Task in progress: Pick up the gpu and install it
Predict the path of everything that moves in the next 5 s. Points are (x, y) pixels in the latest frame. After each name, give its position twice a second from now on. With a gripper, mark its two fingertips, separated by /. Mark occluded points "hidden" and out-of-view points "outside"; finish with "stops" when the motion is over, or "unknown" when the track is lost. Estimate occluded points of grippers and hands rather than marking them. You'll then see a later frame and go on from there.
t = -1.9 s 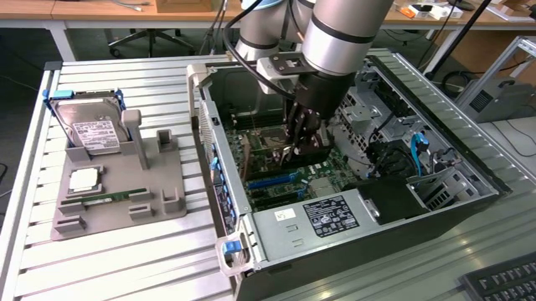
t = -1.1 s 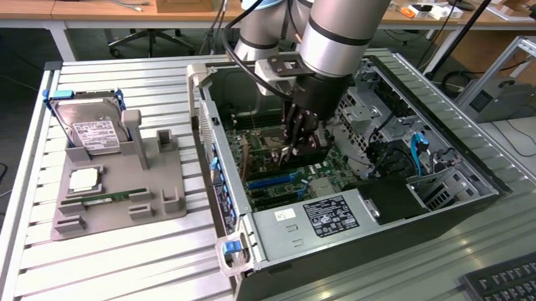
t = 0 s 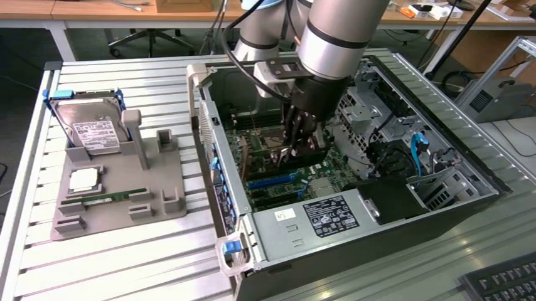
graphics card: (285, 160) (284, 160) (284, 161) (283, 162) (282, 163) (281, 164) (280, 165) stops
gripper: (287, 150)/(291, 157) (286, 151)/(290, 158) (285, 150)/(289, 157) (285, 149)/(288, 157) (285, 151)/(288, 159) (284, 153)/(287, 160) (283, 154)/(286, 162) (281, 155)/(284, 163) (279, 157)/(282, 164) stops

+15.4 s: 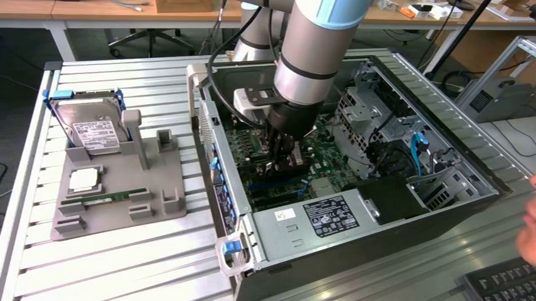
gripper: (271, 163)/(274, 171) (271, 164)/(274, 171) (270, 164)/(273, 171) (270, 164)/(273, 171) (270, 164)/(273, 172) (270, 165)/(273, 172) (270, 165)/(273, 172) (269, 162)/(275, 175) (270, 157)/(276, 170) (271, 154)/(276, 164) (276, 158)/(276, 158)

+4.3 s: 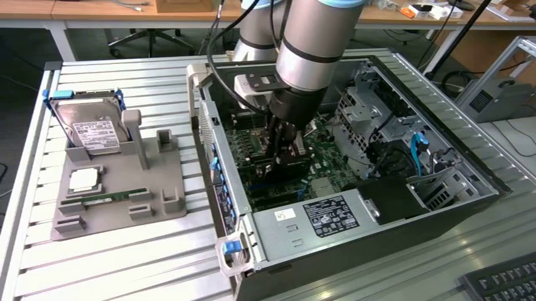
gripper: (271, 153)/(277, 166) (273, 157)/(275, 160) (283, 157)/(283, 157) (292, 156)/(292, 156) (295, 155)/(295, 155) (295, 155)/(295, 155) (295, 155)/(295, 155) (291, 156)/(291, 156) (276, 159)/(276, 159) (271, 160)/(271, 160) (270, 159)/(270, 159)

